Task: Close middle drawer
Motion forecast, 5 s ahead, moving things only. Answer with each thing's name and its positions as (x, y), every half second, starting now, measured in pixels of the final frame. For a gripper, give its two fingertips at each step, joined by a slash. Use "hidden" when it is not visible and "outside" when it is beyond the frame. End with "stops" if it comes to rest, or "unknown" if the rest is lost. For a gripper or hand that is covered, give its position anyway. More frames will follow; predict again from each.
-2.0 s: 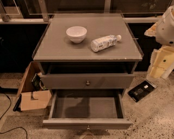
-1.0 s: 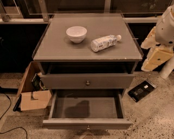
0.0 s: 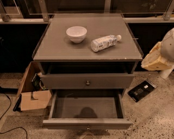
robot gripper: (142, 63)/(142, 67) (139, 73)/(139, 76) (138, 81)/(138, 84) (138, 84)/(138, 87) (137, 85)/(137, 88) (136, 94)/(136, 97) (135, 102)/(135, 105) (134, 105)/(135, 108) (133, 110)/(133, 113) (131, 114)/(132, 117) (130, 117)/(131, 120)

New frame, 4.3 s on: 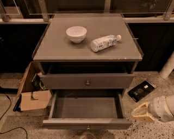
robot gripper: (132, 113)/(133, 116) (130, 116)/(131, 119) (129, 120)/(130, 122) (128, 123)/(129, 126) (128, 127)/(129, 130) (127, 127)/(127, 130) (123, 128)/(123, 130) (122, 128)/(123, 131) (122, 131)/(122, 134) (121, 133)/(122, 136) (119, 131)/(120, 133)

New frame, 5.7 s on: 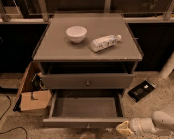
gray drawer with metal knob: (88, 108) (88, 108) (88, 105) (88, 102) (88, 98) (88, 95) (88, 95) (88, 95) (88, 93) (88, 91) (88, 90)
robot gripper: (116, 127)/(117, 130) (116, 126)/(117, 129) (115, 123)/(116, 125) (115, 117)/(115, 119) (114, 111)/(115, 113) (114, 106)/(114, 108) (113, 106)/(114, 108) (111, 105)/(112, 107) (110, 102)/(111, 104) (109, 99)/(109, 101) (108, 98)/(109, 100)

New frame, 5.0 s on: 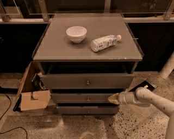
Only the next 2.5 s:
robot gripper: (108, 98)/(109, 100) (109, 97)/(107, 107) (110, 97)/(107, 112) (111, 97)/(108, 113) (116, 97)/(111, 116) (120, 98)/(114, 119)

